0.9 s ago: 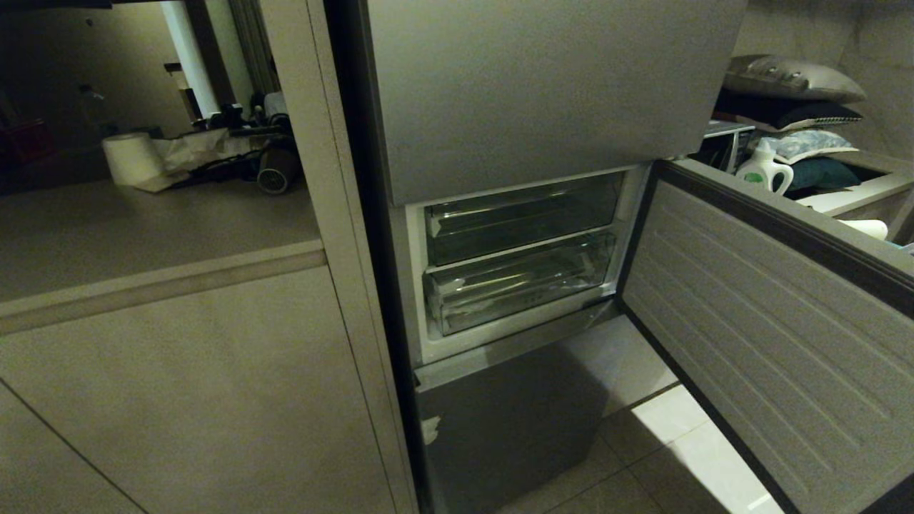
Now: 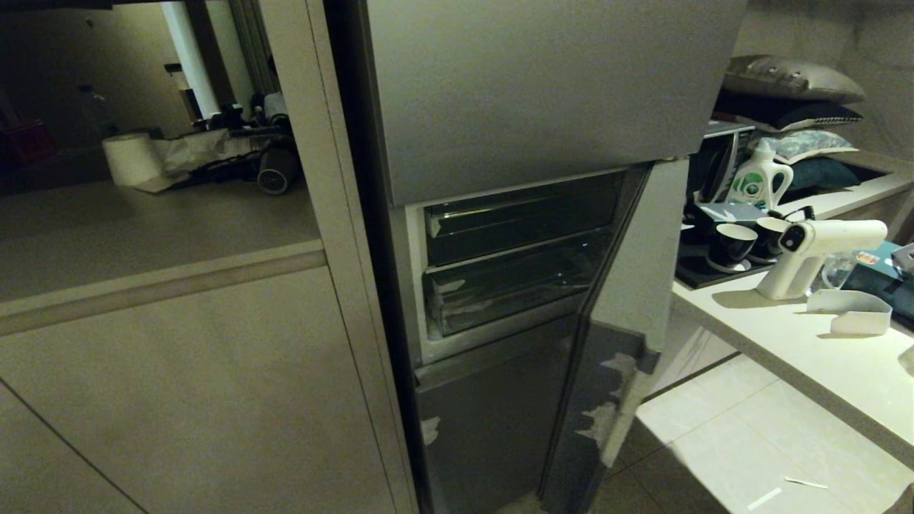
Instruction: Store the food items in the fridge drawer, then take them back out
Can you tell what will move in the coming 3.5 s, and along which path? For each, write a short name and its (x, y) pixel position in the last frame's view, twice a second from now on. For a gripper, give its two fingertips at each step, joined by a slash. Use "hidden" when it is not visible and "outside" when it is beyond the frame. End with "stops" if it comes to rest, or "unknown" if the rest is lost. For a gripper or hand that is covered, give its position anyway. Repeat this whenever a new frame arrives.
silver fridge door with tape strips: (618, 328) (580, 310) (564, 296) (548, 281) (534, 268) stops
robot's right gripper: outside (689, 294)/(690, 295) (560, 282)/(561, 282) (487, 238)/(488, 238) (518, 264)/(520, 264) (765, 242)/(767, 242) outside outside

